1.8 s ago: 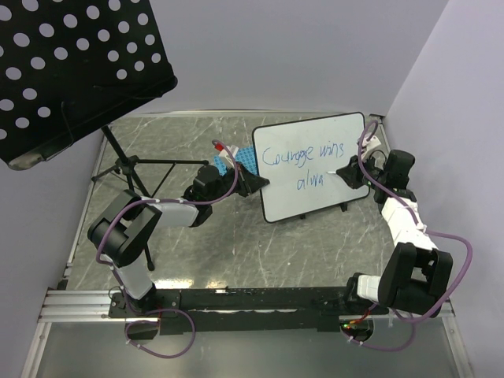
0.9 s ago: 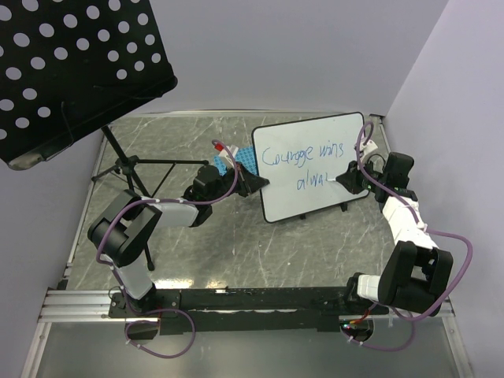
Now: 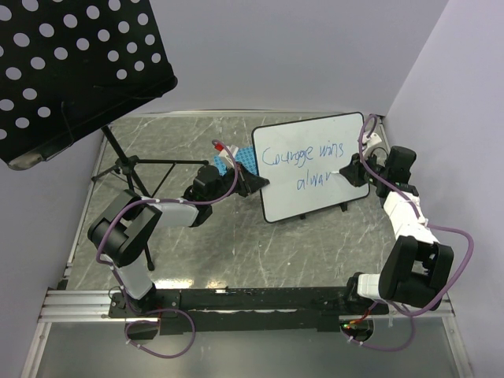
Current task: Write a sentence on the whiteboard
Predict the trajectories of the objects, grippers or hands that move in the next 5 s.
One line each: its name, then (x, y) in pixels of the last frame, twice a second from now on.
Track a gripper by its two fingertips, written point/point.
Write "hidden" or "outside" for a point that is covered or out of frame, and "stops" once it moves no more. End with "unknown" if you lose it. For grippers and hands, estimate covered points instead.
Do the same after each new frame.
white marker pen: (348, 172) (346, 182) (345, 183) (344, 179) (347, 176) (356, 176) (360, 176) (357, 175) (354, 175) stops
robot's right gripper: (340, 170)/(342, 169) (337, 182)/(339, 181) (333, 186)/(334, 185) (329, 178)/(330, 177) (347, 171)/(349, 170) (356, 174)/(358, 173) (355, 172)/(357, 171) (348, 170)/(349, 170) (346, 171)/(348, 171) (344, 171)/(346, 170) (343, 174)/(344, 173)

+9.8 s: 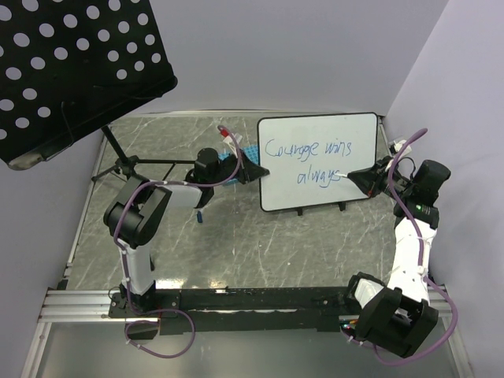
black-framed whiteboard: (317, 160) (311, 156) (309, 151) (304, 152) (301, 153) stops
robot's left gripper: (267, 170)/(267, 171) (263, 161)/(263, 161) (259, 156)/(259, 156) (254, 163)/(254, 163) (250, 167)/(251, 167) (245, 168)/(251, 169) (242, 163)/(253, 166) (219, 172)/(237, 170) (197, 204)/(218, 199) (195, 219)/(204, 218) (201, 216)/(204, 216)

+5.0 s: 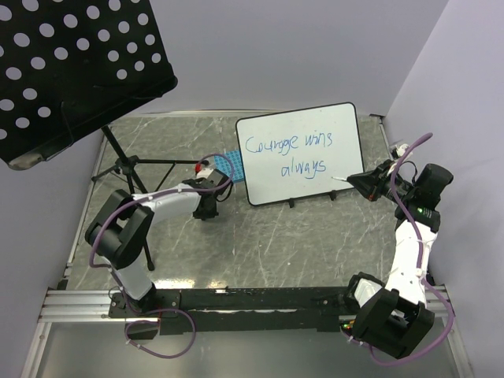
white marker pen: (351, 180) (346, 182) (317, 193) (287, 210) (284, 213) (281, 215) stops
robot's left gripper: (201, 216)/(204, 216) (206, 217)/(208, 217) (223, 223)/(225, 224) (250, 231)/(251, 233) (255, 230)/(256, 232) stops
robot's right gripper: (349, 177)/(350, 176) (348, 177)/(349, 176) (314, 190)/(314, 189) (282, 208)/(282, 207) (278, 213)/(278, 212) stops

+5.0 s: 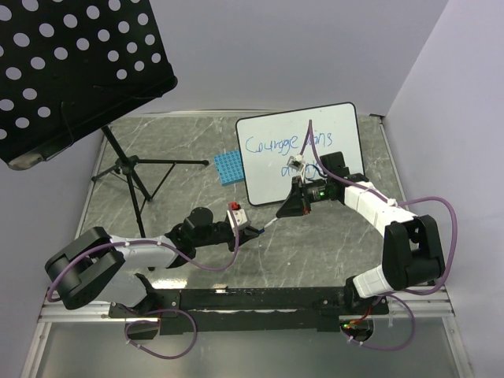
white marker pen: (280, 216) (280, 216) (279, 216) (279, 216) (279, 216) (278, 216) (278, 216) (277, 218) (289, 230) (303, 244) (306, 247)
blue marker cap: (260, 232) (260, 232) (260, 230) (262, 229) (265, 227) (266, 229) (267, 230) (266, 231) (289, 239) (318, 248) (324, 250)
robot's left gripper: (258, 232)/(258, 234) (258, 232)/(258, 234) (257, 231)/(258, 233) (258, 230)/(259, 232) (264, 226)/(265, 228) (265, 230)/(265, 231) (267, 229)/(268, 231) (267, 228)/(268, 230) (258, 247)/(258, 247) (246, 219)/(261, 237) (206, 175)/(228, 182)
robot's right gripper: (276, 214)/(276, 213) (276, 214)/(277, 213) (276, 214)/(277, 213) (276, 215)/(276, 214) (274, 216)/(274, 215) (270, 218)/(271, 218) (269, 217)/(270, 216) (269, 226)/(272, 215) (289, 205)/(296, 192) (300, 201)/(311, 184) (337, 170)/(365, 166)

